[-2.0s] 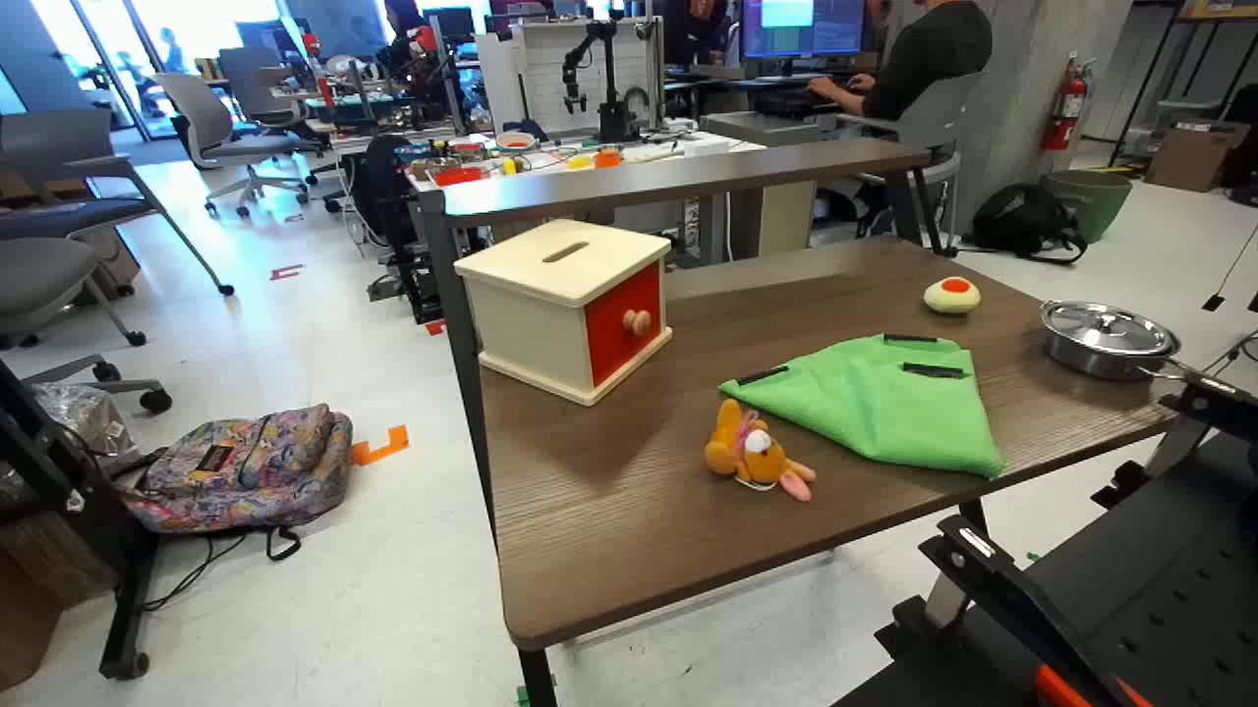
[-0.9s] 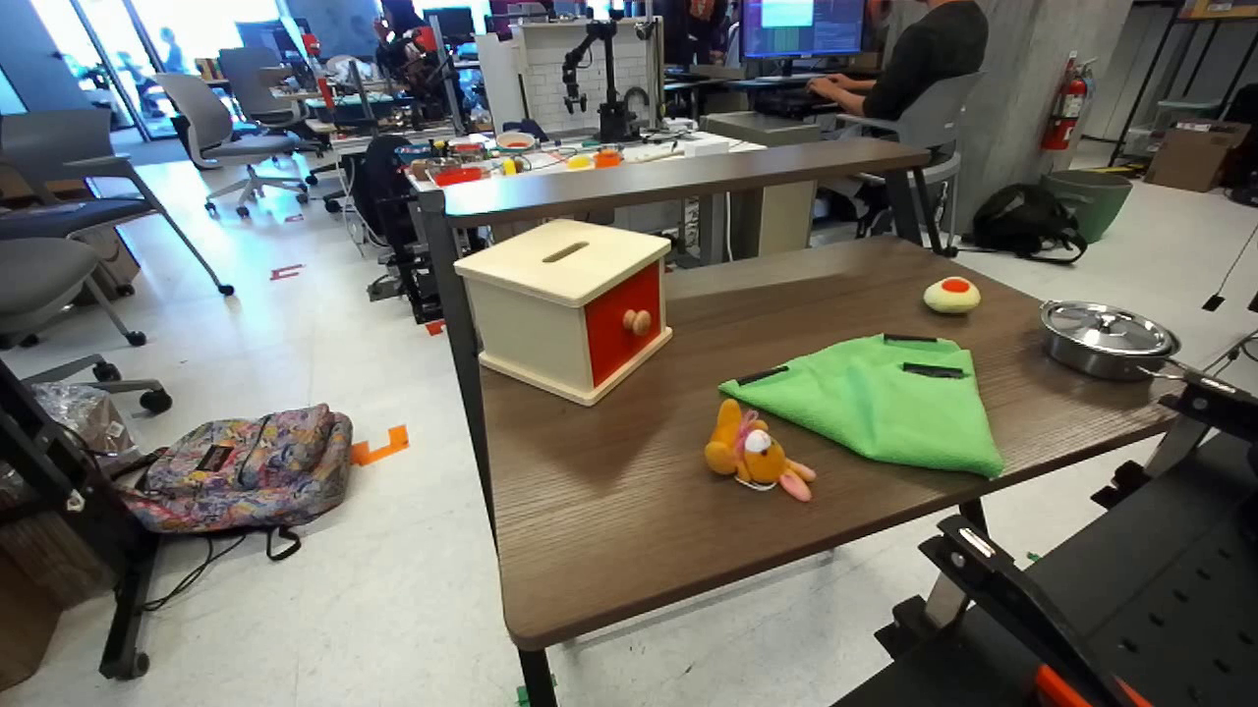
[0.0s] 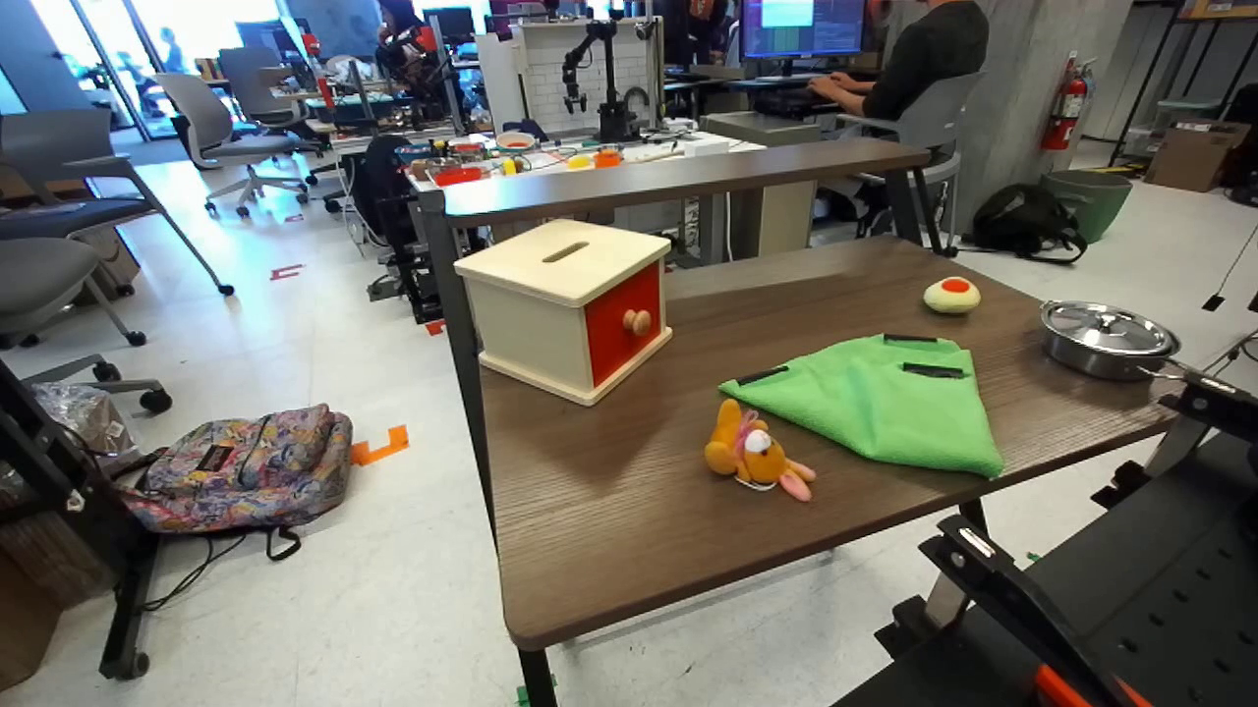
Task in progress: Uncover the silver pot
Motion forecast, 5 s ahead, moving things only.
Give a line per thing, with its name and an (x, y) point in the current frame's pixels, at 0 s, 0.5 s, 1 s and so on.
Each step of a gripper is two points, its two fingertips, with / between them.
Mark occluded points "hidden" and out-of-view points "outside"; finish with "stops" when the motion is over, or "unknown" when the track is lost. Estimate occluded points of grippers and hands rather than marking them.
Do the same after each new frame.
gripper: outside outside outside outside outside outside/(1138, 9) (1177, 169)/(1050, 151) (1142, 225)/(1026, 211) (1170, 263)/(1054, 249) (1185, 294)/(1069, 278) (1174, 314)/(1060, 298)

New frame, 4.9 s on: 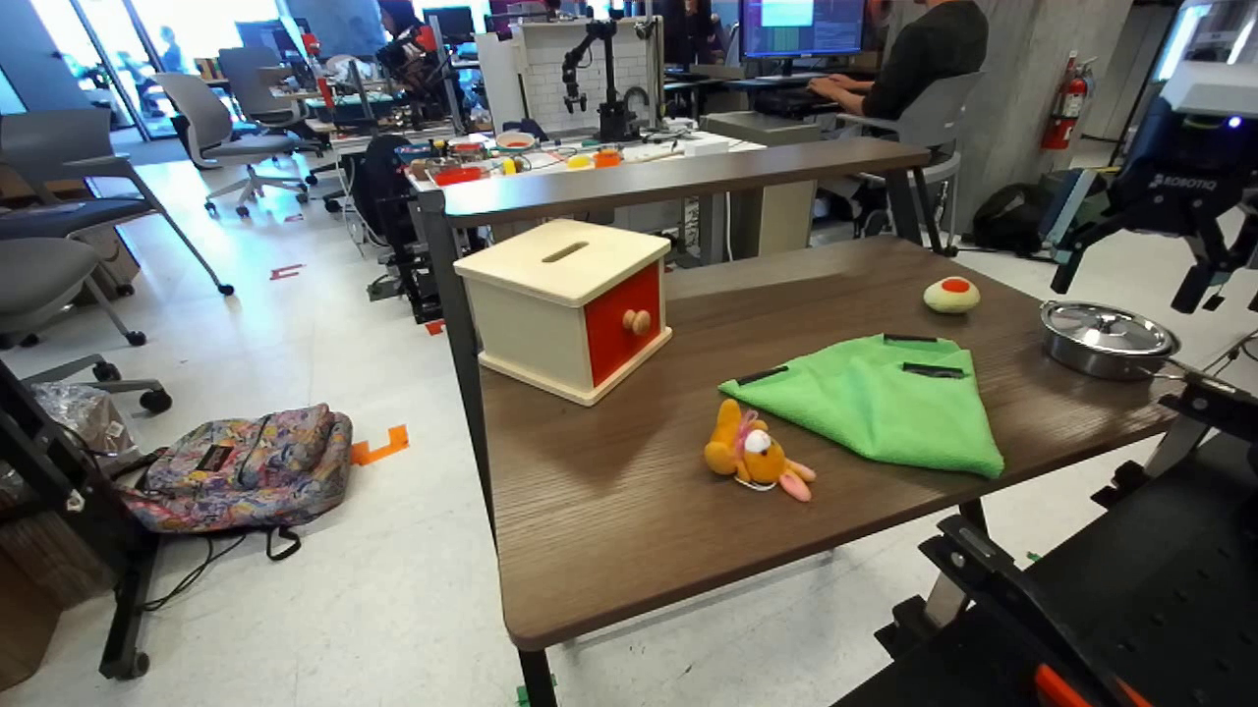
silver pot lid: (1109, 328) (1109, 328) (1108, 328) (1105, 326) (1103, 297) (1047, 212) (953, 161) (878, 196) (856, 261) (840, 289) (832, 298)
gripper: (1178, 311)/(1064, 294) (1163, 321)/(1056, 306) (1123, 328)/(1080, 322) (1113, 325)/(1089, 321) (1118, 296)/(1094, 291) (1067, 210)/(1043, 205) (969, 161)/(947, 155) (889, 191)/(869, 186) (867, 271)/(849, 268) (846, 290)/(829, 286) (841, 301)/(825, 298)

